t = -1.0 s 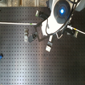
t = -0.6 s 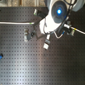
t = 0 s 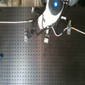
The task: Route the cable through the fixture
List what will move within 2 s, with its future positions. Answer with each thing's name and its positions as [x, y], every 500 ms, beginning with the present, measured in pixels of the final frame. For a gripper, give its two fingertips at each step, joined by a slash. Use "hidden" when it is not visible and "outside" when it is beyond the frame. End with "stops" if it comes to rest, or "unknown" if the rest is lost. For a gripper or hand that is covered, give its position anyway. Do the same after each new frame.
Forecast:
white cable with colored marks: [46, 22] [44, 21] stops
robot's right gripper: [50, 21]/[50, 21] [46, 21]/[47, 20] [46, 21]/[47, 20] [45, 22]/[46, 21] [46, 21]/[46, 21]

